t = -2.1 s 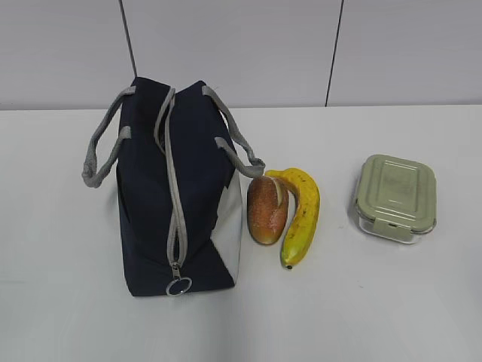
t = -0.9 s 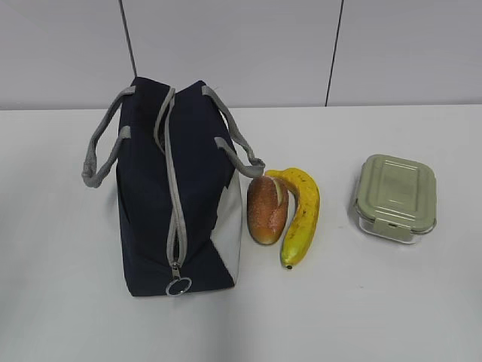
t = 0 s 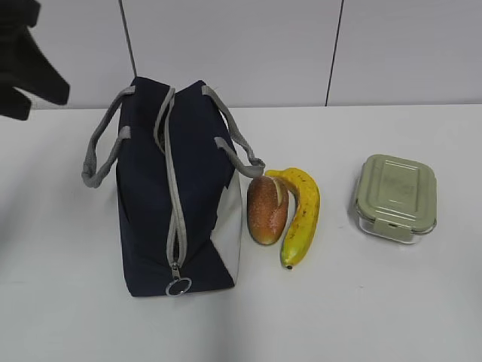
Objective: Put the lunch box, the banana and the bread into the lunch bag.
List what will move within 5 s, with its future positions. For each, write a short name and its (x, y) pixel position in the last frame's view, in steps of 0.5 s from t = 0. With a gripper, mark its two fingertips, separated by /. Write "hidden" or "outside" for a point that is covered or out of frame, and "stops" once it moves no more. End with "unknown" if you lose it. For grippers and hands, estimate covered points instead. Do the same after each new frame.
robot's left gripper: (26, 113)/(58, 100) (102, 103)/(131, 93) (122, 134)/(150, 126) (137, 129)/(137, 129) stops
robot's right gripper: outside outside outside outside outside outside outside (462, 242)/outside (443, 194)/(469, 207) (438, 202)/(461, 217) (422, 201)/(450, 224)

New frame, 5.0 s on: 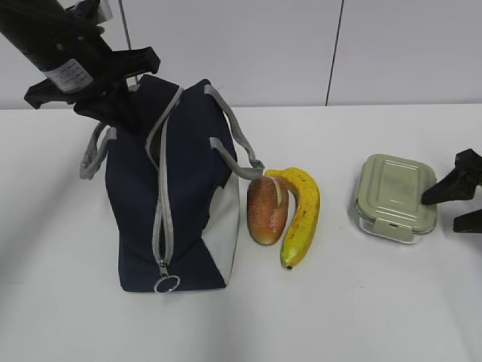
navy lunch bag: (172, 186) (172, 186) (172, 186) (173, 186) (187, 180) (192, 179) (195, 180) (197, 180) (195, 182) stops
green-lidded lunch box: (395, 198) (395, 198) (384, 194) (373, 168) (344, 62) (263, 44) (235, 108) (235, 142) (219, 152) (205, 160) (200, 165)
robot's left gripper: (137, 130)/(137, 130) (137, 130)/(137, 130) (137, 130)/(137, 130) (136, 130)/(137, 130) (161, 122)/(161, 122) (172, 115)/(172, 115) (173, 114)/(173, 114) (173, 114)/(173, 114) (161, 120)/(161, 120) stops
robot's right gripper: (425, 202)/(452, 224) (401, 196)/(425, 220) (395, 193)/(409, 213) (388, 166)/(397, 186) (368, 78)/(372, 102) (276, 32)/(283, 61) (257, 99)/(271, 122) (250, 137)/(266, 157) (235, 144)/(252, 163) (213, 148)/(230, 168) (210, 162)/(225, 182)

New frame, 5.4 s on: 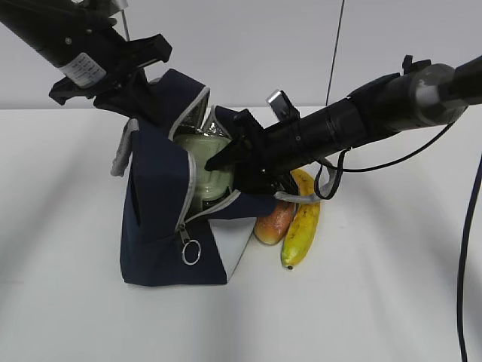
navy lunch bag: (191, 184) (190, 185) (188, 185) (186, 185) (184, 185) stops
green-lidded lunch box: (196, 169) (195, 174) (194, 182) (193, 189) (190, 193) (189, 193) (188, 193) stops
yellow banana: (302, 213) (302, 213) (302, 213) (302, 213) (302, 213) (302, 213) (302, 213) (302, 213) (302, 213) (302, 215) (315, 200)
robot's right gripper: (210, 172)/(225, 190) (208, 174)/(226, 193) (204, 175)/(223, 197) (213, 139)/(236, 158) (286, 154)/(316, 162) (311, 205)/(342, 213) (306, 199)/(336, 207) (297, 200)/(325, 209) (292, 199)/(319, 208) (290, 211)/(315, 220) (303, 201)/(324, 207)

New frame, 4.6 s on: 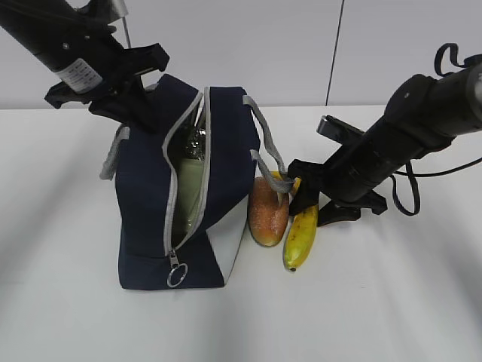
yellow banana: (302, 216) (319, 194) (321, 112) (223, 73) (216, 126) (238, 156) (224, 153) (209, 149) (197, 167) (192, 182) (192, 182)
robot's right gripper: (291, 212)/(314, 220) (311, 193)/(332, 198) (322, 90)/(342, 100) (216, 74)/(234, 94) (210, 124)/(228, 140) (235, 155)/(255, 165) (216, 149)/(236, 163) (199, 137)/(218, 153) (188, 140)/(218, 164) (193, 106)/(228, 126) (254, 168)/(292, 179)

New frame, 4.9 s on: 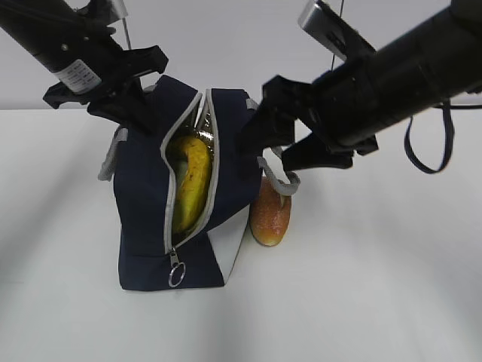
brown bread roll: (270, 212) (269, 212) (269, 212) (272, 211) (289, 204) (306, 196) (308, 149) (273, 68) (212, 97) (193, 143) (185, 164)
robot's right gripper: (238, 145)/(276, 158) (268, 217)/(306, 223) (262, 226)/(302, 231) (254, 200)/(293, 206) (244, 201)/(281, 206) (253, 212)/(279, 213) (330, 157)/(356, 161) (263, 35)/(281, 59) (198, 95)/(220, 115) (184, 136)/(210, 157) (172, 105)/(202, 131)

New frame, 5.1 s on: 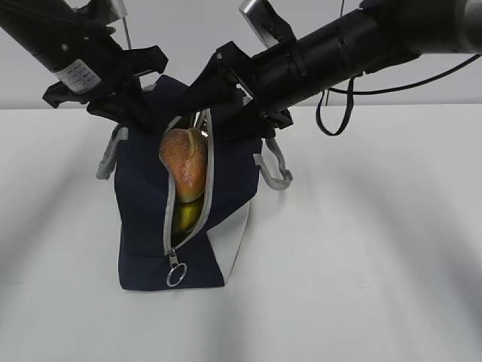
navy lunch bag: (182, 186) (182, 186) (181, 185) (186, 182) (207, 172) (237, 160) (256, 155) (250, 161) stops
yellow banana: (188, 191) (188, 191) (188, 191) (193, 185) (215, 171) (247, 157) (269, 147) hidden hidden hidden hidden
brown bread roll: (185, 164) (185, 164) (185, 164) (194, 160) hidden hidden hidden hidden hidden hidden hidden
robot's left gripper: (153, 129)/(153, 129) (153, 129)/(153, 129) (153, 129)/(153, 129) (161, 125)/(161, 125) (216, 111)/(216, 111) (240, 94)/(240, 94) (247, 99)/(247, 99) (218, 114)/(243, 101) (179, 72)/(207, 66) (168, 83)/(194, 81) (169, 82)/(193, 80)
robot's right gripper: (183, 109)/(213, 131) (237, 96)/(266, 111) (227, 123)/(256, 141) (240, 135)/(241, 136) (262, 112)/(263, 113) (297, 104)/(298, 104) (301, 104)/(304, 105) (285, 97)/(306, 101) (294, 92)/(316, 93) (302, 219)/(317, 207) (298, 284)/(305, 259)

